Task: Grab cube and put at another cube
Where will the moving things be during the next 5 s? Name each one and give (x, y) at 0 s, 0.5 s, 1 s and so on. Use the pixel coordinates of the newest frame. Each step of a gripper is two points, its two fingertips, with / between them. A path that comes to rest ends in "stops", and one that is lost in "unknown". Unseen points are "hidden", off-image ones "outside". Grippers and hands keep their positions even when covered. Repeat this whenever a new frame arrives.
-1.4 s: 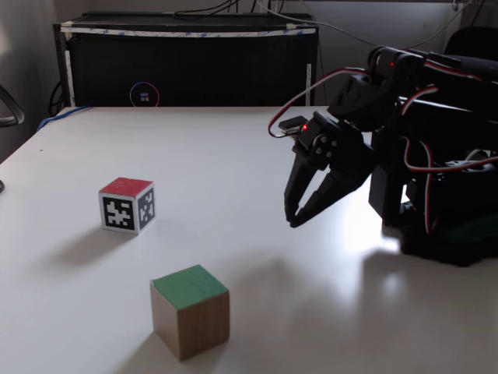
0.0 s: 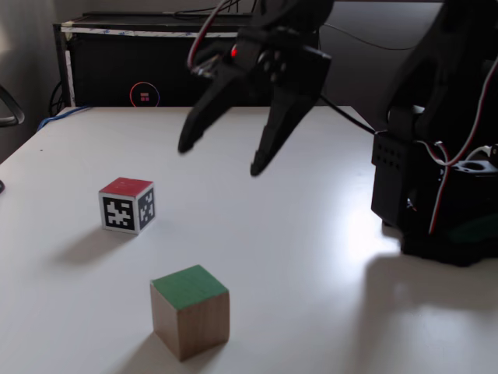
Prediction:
wooden cube with green top: (190, 312) (190, 312) (190, 312) (193, 311) (188, 286) (167, 225) (151, 141) (151, 125) (142, 139) (132, 152) (132, 157)
gripper: (252, 177)/(183, 168) (243, 232)/(154, 249) (224, 282)/(129, 314) (226, 311)/(156, 342) (230, 313)/(172, 340) (215, 290)/(167, 304) (162, 150)/(120, 139) (174, 133)/(139, 122) (155, 156)/(116, 146) (151, 170)/(114, 161) (151, 174)/(115, 165)

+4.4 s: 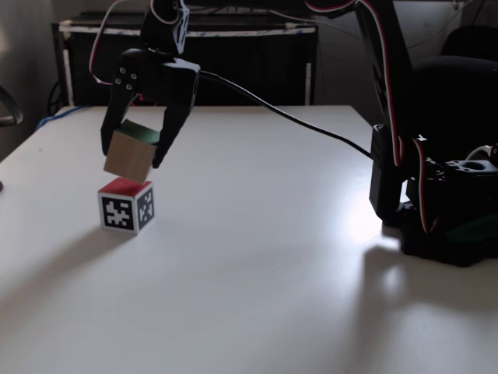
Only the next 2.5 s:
wooden cube with green top: (132, 151) (132, 157) (130, 160) (130, 164) stops
gripper: (151, 168)/(114, 159) (151, 173)/(115, 164) (149, 176)/(110, 167) (151, 170)/(96, 158) (199, 48)/(134, 6) (256, 141)/(253, 137)

